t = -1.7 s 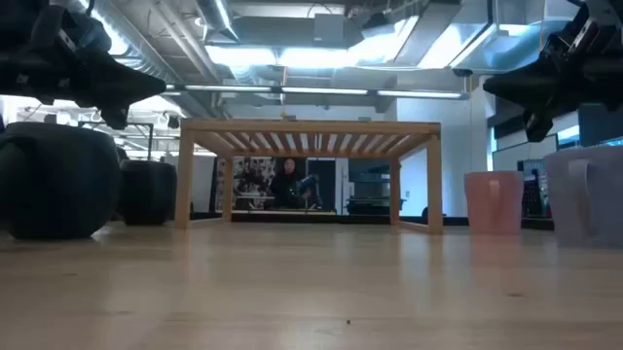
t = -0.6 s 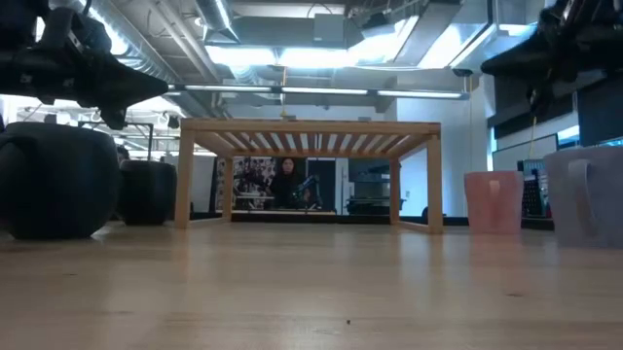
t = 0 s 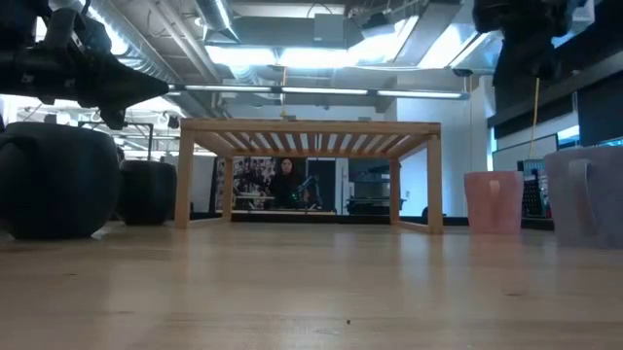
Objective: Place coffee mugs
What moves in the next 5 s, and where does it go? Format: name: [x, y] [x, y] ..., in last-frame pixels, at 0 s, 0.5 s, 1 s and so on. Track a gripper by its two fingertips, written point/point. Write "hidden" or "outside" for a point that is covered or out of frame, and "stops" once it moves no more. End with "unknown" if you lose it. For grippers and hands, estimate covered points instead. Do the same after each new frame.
lavender mug: [592, 196] [592, 196] [592, 196] [583, 197] [533, 157] [466, 92] [406, 41] [383, 63] [396, 94] [388, 105] [384, 110]
robot's right gripper: [496, 86]/[496, 86] [527, 122]/[547, 131] [545, 180]/[573, 180] [556, 195]/[564, 195] [547, 177]/[547, 177] [455, 71]/[455, 71] [393, 30]/[393, 30] [375, 61]/[375, 61] [392, 89]/[392, 89] [382, 108]/[382, 108] [379, 108]/[380, 108]

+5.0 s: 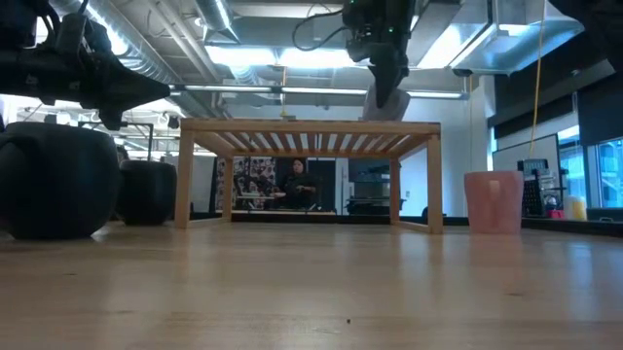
robot's right gripper: [379, 108]/[380, 108] [372, 107]/[377, 107] [370, 65]/[378, 68] [405, 27]/[413, 35] [473, 47]/[490, 52] [492, 144]/[518, 149] [488, 184]/[514, 188] [468, 185]/[494, 190] [497, 191]/[525, 193] [488, 194]/[513, 194] [497, 196]/[500, 196]

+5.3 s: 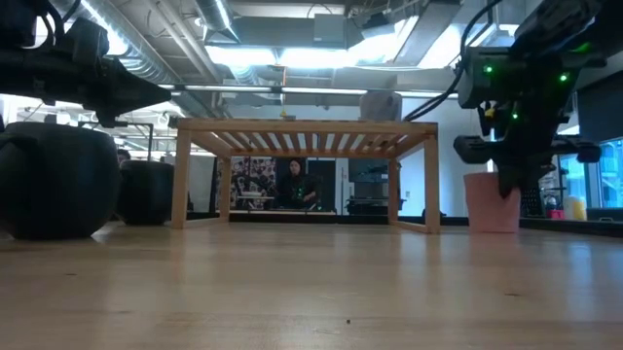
pink mug: [493, 202] [499, 195] [500, 179] [461, 107] [383, 75] [321, 61] [328, 101] [332, 110] stops
robot's right gripper: [503, 196]/[506, 196] [515, 185]/[518, 185] [529, 163]/[531, 163] [496, 87]/[497, 90] [364, 37]/[366, 39] [330, 56]/[333, 56] [335, 99]/[337, 99] [337, 109]/[340, 109] [327, 111]/[343, 112] [329, 66]/[352, 74] outside/[442, 9]

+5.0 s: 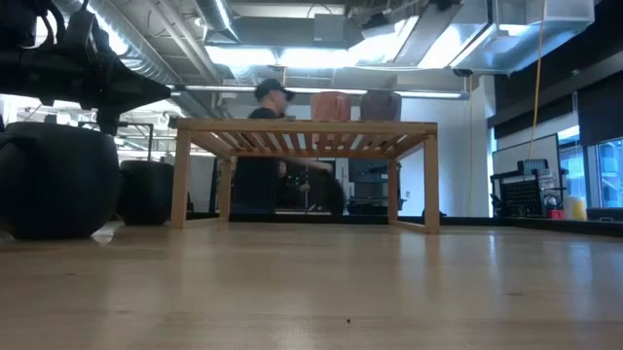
green mug: hidden hidden hidden hidden [537, 154] [405, 182] [401, 186] [397, 190] [395, 192] [392, 192] [379, 191]
robot's right gripper: outside/[442, 9] outside outside outside [473, 132]/[474, 133] [373, 175]/[373, 176] [366, 182]/[375, 185] [378, 53]/[405, 69] [410, 84]/[443, 103] [406, 149]/[436, 166] [393, 183]/[414, 190]

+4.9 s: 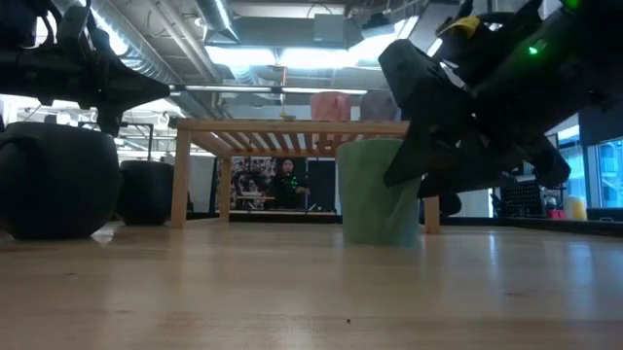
green mug: [380, 192] [362, 175] [288, 96] [268, 45] [277, 80] [283, 103] [283, 111] stops
robot's left gripper: [168, 90]/[168, 89] [168, 90]/[168, 89] [168, 90]/[168, 90] [168, 90]/[168, 89] [168, 90]/[168, 89] [168, 90]/[168, 89] [168, 90]/[168, 89] [168, 90]/[168, 89] [168, 90]/[168, 89] [165, 68]/[165, 67] [167, 7]/[167, 6]
robot's right gripper: [390, 180]/[417, 191] [389, 186]/[393, 187] [300, 85]/[303, 86] [277, 23]/[280, 24] [284, 70]/[286, 71] [280, 102]/[282, 103] [279, 107]/[283, 108] [272, 104]/[290, 109] [258, 52]/[285, 67] [369, 97]/[404, 107] [512, 146]/[537, 148]

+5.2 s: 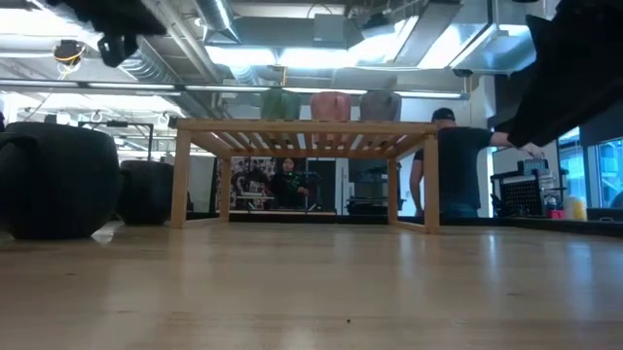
round black mug: [56, 181] [56, 181] [56, 181] [56, 181] [68, 170] [124, 116] [224, 56] [242, 66] [251, 73] [256, 75] [287, 52]
robot's left gripper: [164, 34]/[164, 33] [118, 91]/[116, 88] [91, 134]/[80, 126] [102, 158]/[88, 155] [98, 170]/[93, 169] [117, 141]/[117, 141] [211, 83]/[211, 82] [224, 90]/[225, 89] [231, 94]/[231, 93] [235, 95]/[235, 94] [232, 67]/[239, 56]
robot's right gripper: [510, 143]/[533, 143] [518, 152]/[536, 148] [514, 151]/[531, 145] [511, 153]/[528, 147] [506, 149]/[523, 143] [469, 100]/[490, 106] outside outside [267, 22]/[288, 36] [276, 43]/[280, 44] [308, 5]/[312, 8]

